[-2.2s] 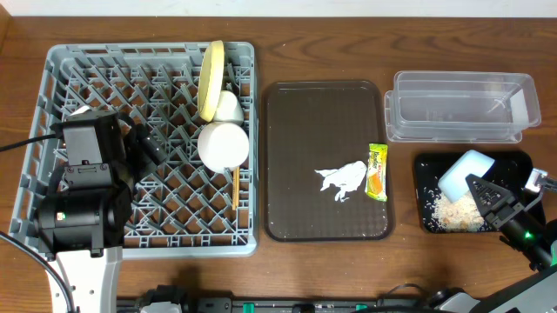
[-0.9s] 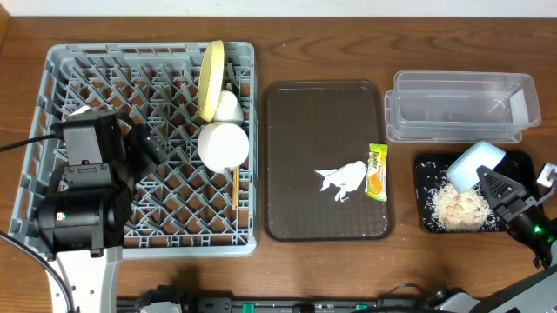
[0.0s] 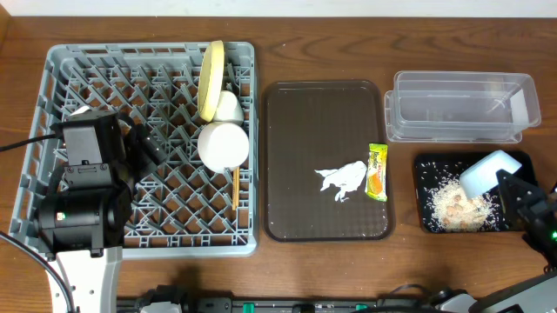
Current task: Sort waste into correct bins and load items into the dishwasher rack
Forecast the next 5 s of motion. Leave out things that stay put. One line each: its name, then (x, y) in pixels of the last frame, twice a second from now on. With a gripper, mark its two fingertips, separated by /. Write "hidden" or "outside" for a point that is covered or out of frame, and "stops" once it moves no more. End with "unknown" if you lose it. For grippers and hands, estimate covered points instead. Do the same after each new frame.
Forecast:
light blue bowl: (490, 174) (497, 178) (500, 161) (401, 151) (329, 175) (293, 197) (288, 201) stops
right gripper: (497, 173)/(502, 170) (504, 176)/(509, 173) (497, 155)/(502, 151) (387, 157)/(392, 152) (313, 183)/(318, 178) (278, 200)/(284, 195) (288, 190)/(296, 190) (339, 171)/(342, 144) (347, 175)/(357, 151) (339, 181)/(349, 161) (332, 185)/(341, 173)

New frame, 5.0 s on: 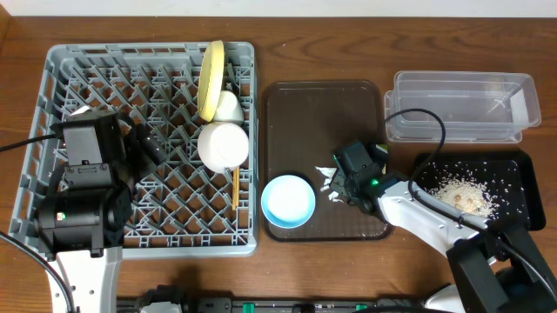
crumpled white napkin: (341, 180) (370, 113) (434, 93) (418, 112) (417, 108) stops
yellow snack wrapper: (376, 172) (376, 172) (376, 172) (376, 172) (376, 172) (376, 172) (376, 172) (383, 154) (411, 87) hidden (458, 113)
right gripper: (332, 186)/(342, 171) (363, 130)/(367, 123) (424, 112)/(428, 105) (414, 126)/(424, 100) (376, 164)/(380, 136) (353, 189)/(355, 164) (356, 188)/(372, 173) (368, 168)/(376, 161) (406, 106)/(414, 99) (461, 107)/(468, 96) (437, 113)/(448, 89)

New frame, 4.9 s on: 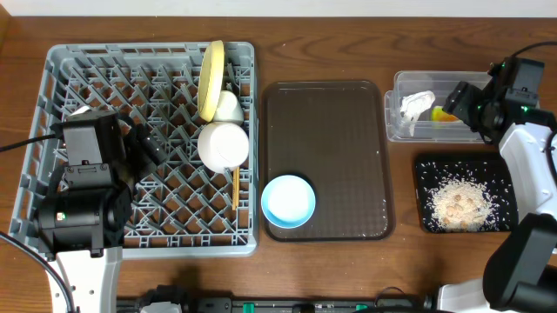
left gripper: (165, 156)/(155, 168) (165, 156)/(155, 168) (165, 156)/(155, 168) (165, 156)/(155, 168) (165, 156)/(155, 168) (171, 150)/(160, 163) (207, 191)/(203, 211) (269, 190)/(272, 213) (296, 193)/(307, 215) (300, 197)/(313, 216) (301, 203)/(315, 221)
right gripper: (445, 110)/(459, 85) (407, 127)/(407, 104) (363, 146)/(362, 130) stops

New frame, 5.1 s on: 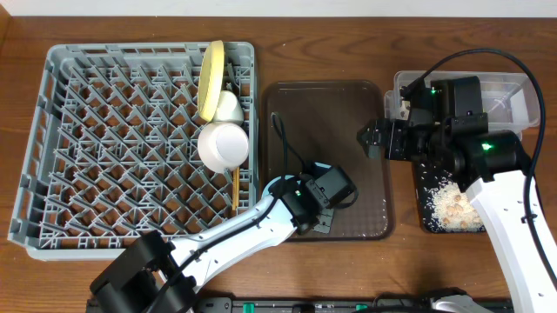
light blue bowl: (288, 201) (288, 201) (288, 201) (288, 201) (288, 201) (288, 201) (266, 192) (238, 180) (217, 157) (208, 149) (212, 163)
left gripper: (301, 204)/(315, 223) (301, 204)/(315, 223) (301, 204)/(315, 223) (300, 206)/(314, 223) (302, 209)/(313, 222) (303, 213)/(310, 221) (284, 196)/(289, 203) (260, 175)/(263, 180) (226, 144)/(226, 149) (208, 132)/(207, 137) (210, 143)/(210, 149)

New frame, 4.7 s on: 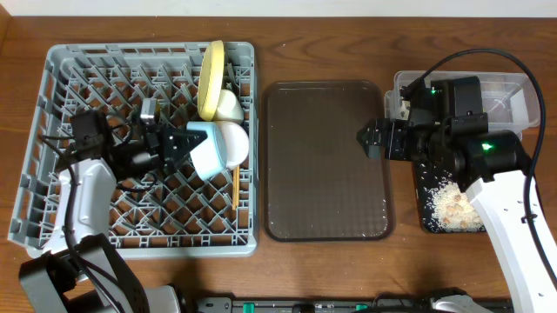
light blue bowl: (207, 150) (215, 171) (223, 187) (210, 180) (202, 192) stops
left gripper: (206, 133)/(205, 138) (213, 150)/(212, 156) (225, 167)/(223, 172) (210, 164)/(209, 170) (188, 170)/(186, 177) (168, 170)/(174, 185) (151, 170)/(164, 191) stops
right gripper: (363, 146)/(362, 130) (363, 146)/(362, 130) (363, 146)/(362, 130) (363, 146)/(362, 130) (363, 146)/(362, 130) (363, 146)/(362, 130) (363, 146)/(362, 130) (363, 146)/(362, 130) (363, 146)/(362, 130) (363, 146)/(362, 130) (363, 133)/(360, 114)

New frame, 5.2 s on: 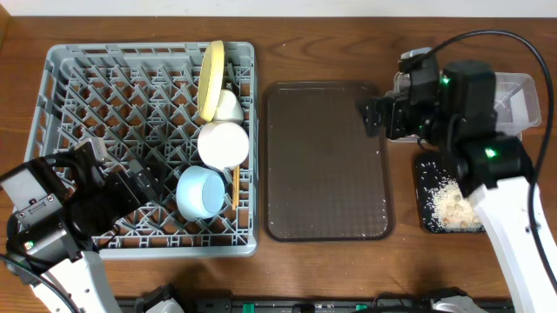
left gripper: (151, 170)/(164, 190) (151, 170)/(164, 190) (151, 170)/(164, 190) (151, 170)/(164, 190) (151, 170)/(164, 190) (151, 170)/(164, 190) (154, 172)/(180, 195) (156, 175)/(201, 201) (159, 178)/(222, 207) (156, 178)/(214, 195) (153, 177)/(206, 184)
right gripper: (366, 127)/(360, 103) (392, 164)/(430, 141) (403, 184)/(464, 163) (395, 182)/(449, 167) (395, 183)/(446, 172) stops

